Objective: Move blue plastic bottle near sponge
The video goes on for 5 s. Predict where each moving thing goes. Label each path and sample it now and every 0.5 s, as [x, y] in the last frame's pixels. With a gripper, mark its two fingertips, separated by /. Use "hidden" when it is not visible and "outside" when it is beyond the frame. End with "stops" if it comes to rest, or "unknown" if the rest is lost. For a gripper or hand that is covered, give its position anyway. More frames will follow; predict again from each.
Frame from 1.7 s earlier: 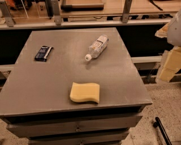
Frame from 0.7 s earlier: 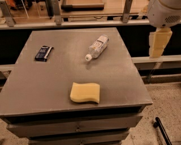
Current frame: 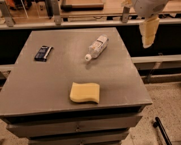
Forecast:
robot gripper with yellow fingers: [122, 5]/[146, 47] [115, 9]/[143, 45] [108, 13]/[140, 43] [99, 19]/[135, 44] [91, 31]/[126, 50] [85, 41]/[119, 55] [81, 44]/[115, 57] [78, 44]/[112, 57] [77, 41]/[110, 55] [78, 39]/[107, 52] [83, 40]/[103, 49]

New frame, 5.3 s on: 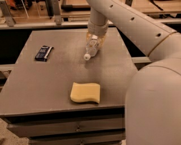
clear plastic bottle: [93, 46] [105, 43] [117, 40] [120, 40] [119, 43] [120, 54] [128, 74] [120, 75] [114, 79] [111, 84] [110, 90]
robot gripper with yellow fingers: [87, 40]/[100, 47] [99, 38]/[113, 45] [110, 36]/[126, 44] [112, 36]/[128, 43] [111, 38]/[128, 45] [110, 46]/[129, 54] [117, 64]/[138, 72] [109, 65]/[129, 73] [104, 69]/[123, 76] [101, 73]/[120, 81] [100, 79]/[120, 85]

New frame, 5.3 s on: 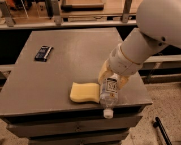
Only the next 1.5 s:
clear plastic bottle: [109, 93] [105, 93] [102, 93] [103, 91]
yellow sponge: [85, 93] [82, 92] [78, 91] [78, 91]
robot gripper with yellow fingers: [100, 82]/[119, 89] [95, 82]/[115, 89] [92, 82]/[111, 89] [83, 75]/[125, 90]

